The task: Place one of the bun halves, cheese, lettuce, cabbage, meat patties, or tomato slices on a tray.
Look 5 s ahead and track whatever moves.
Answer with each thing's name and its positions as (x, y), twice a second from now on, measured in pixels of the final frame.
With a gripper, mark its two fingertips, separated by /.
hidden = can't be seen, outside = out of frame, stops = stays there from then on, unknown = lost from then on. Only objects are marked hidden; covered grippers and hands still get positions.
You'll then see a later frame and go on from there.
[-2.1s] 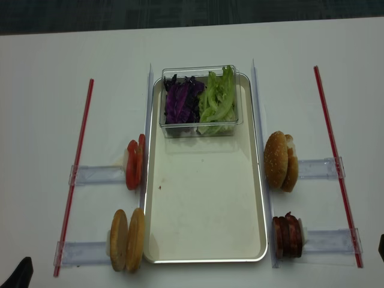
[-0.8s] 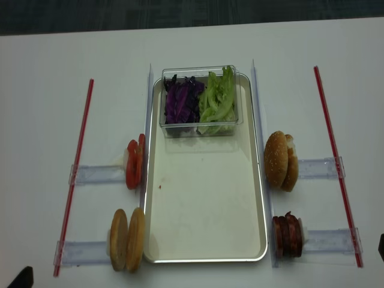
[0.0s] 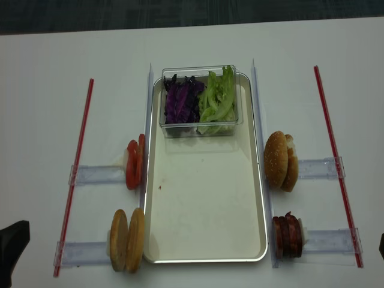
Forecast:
robot's left gripper: outside outside/(19, 210) outside/(37, 207) outside/(33, 208) (2, 209)/(46, 209) (16, 212)/(60, 210) (44, 222)/(87, 221) (89, 227)/(130, 229) (125, 221)/(164, 224) (135, 230)/(167, 233) (134, 233)/(163, 236)

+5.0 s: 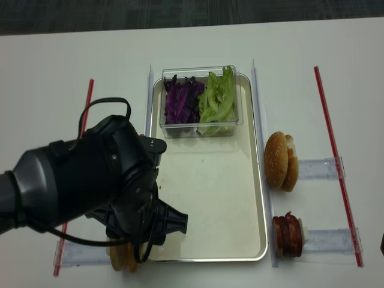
plain bun half: (136, 240) (134, 241) (132, 242) (134, 235) (144, 215) (151, 209) (165, 200) (182, 186) (200, 181) (209, 172) (214, 174)
plain bun half: (119, 240) (119, 240) (120, 240) (124, 234) (132, 220) stops
robot's left gripper: (135, 232)/(162, 236) (135, 236)/(152, 238) (137, 238)/(145, 239) (139, 227)/(148, 229) (153, 209)/(161, 211) (155, 203)/(164, 204) (174, 193)/(182, 193) (195, 187)/(202, 186) (212, 180)/(218, 178) (224, 173)/(229, 170) (230, 179)/(233, 175)

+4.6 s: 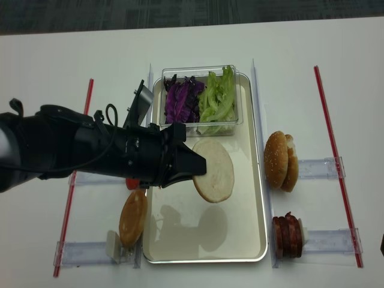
plain bun half: (213, 170) (215, 176) (213, 188) (212, 193) (210, 197) (210, 197) (210, 196) (210, 198) (210, 202) stops
robot's left gripper: (228, 173)/(233, 170) (229, 180)/(233, 177) (227, 192)/(230, 188) (225, 196)/(229, 193) (223, 195)/(240, 180) (223, 193)/(240, 177) (215, 195)/(233, 181) (210, 199)/(230, 186) (199, 205)/(222, 193) (188, 206)/(213, 197) (169, 211)/(197, 205)

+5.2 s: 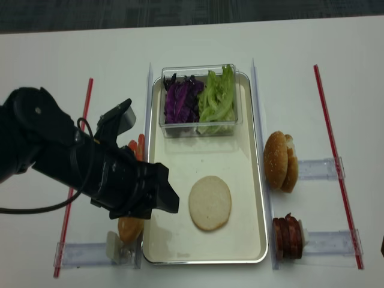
robot's left gripper: (162, 213)/(190, 207) (125, 226)/(156, 227) (79, 222)/(113, 228) (58, 208)/(93, 216) (30, 199)/(66, 206) (0, 197)/(38, 200) outside/(32, 212) outside/(14, 230) outside/(3, 233) outside/(7, 251) outside/(2, 259)

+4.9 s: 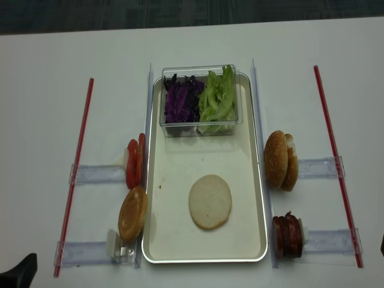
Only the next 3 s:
robot's left gripper: outside/(4, 258) outside stops

